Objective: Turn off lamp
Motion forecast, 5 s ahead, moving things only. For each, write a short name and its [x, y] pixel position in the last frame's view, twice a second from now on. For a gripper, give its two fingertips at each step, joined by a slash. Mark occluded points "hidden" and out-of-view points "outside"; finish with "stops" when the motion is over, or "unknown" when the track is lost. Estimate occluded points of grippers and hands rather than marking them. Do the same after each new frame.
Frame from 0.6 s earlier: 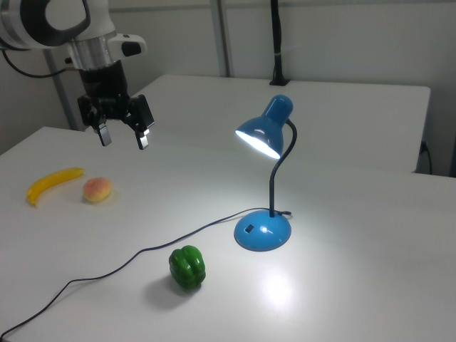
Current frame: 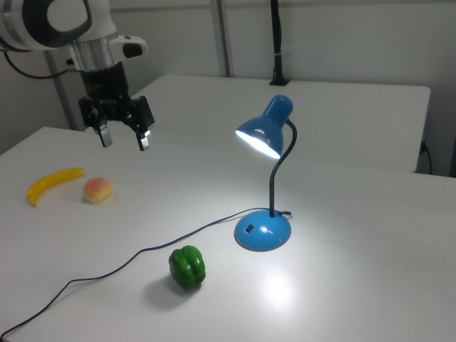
robot gripper: [108, 145]/[143, 149] [118, 150]/[135, 152] [131, 159]/[134, 159] [160, 186]/[162, 186] [188, 214]/[190, 213] [216, 231]/[218, 230] [235, 235]/[237, 234] [241, 233]/[243, 232] [246, 231]/[248, 230] [237, 229]/[239, 228] [221, 226]/[223, 225]

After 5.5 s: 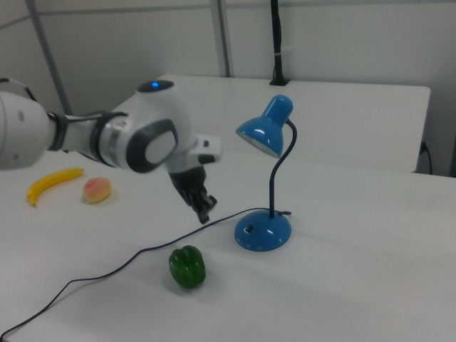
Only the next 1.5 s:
robot gripper: [203, 222]/[206, 222] [157, 187]/[160, 187] [117, 158]/[123, 158] [106, 155]/[123, 157]

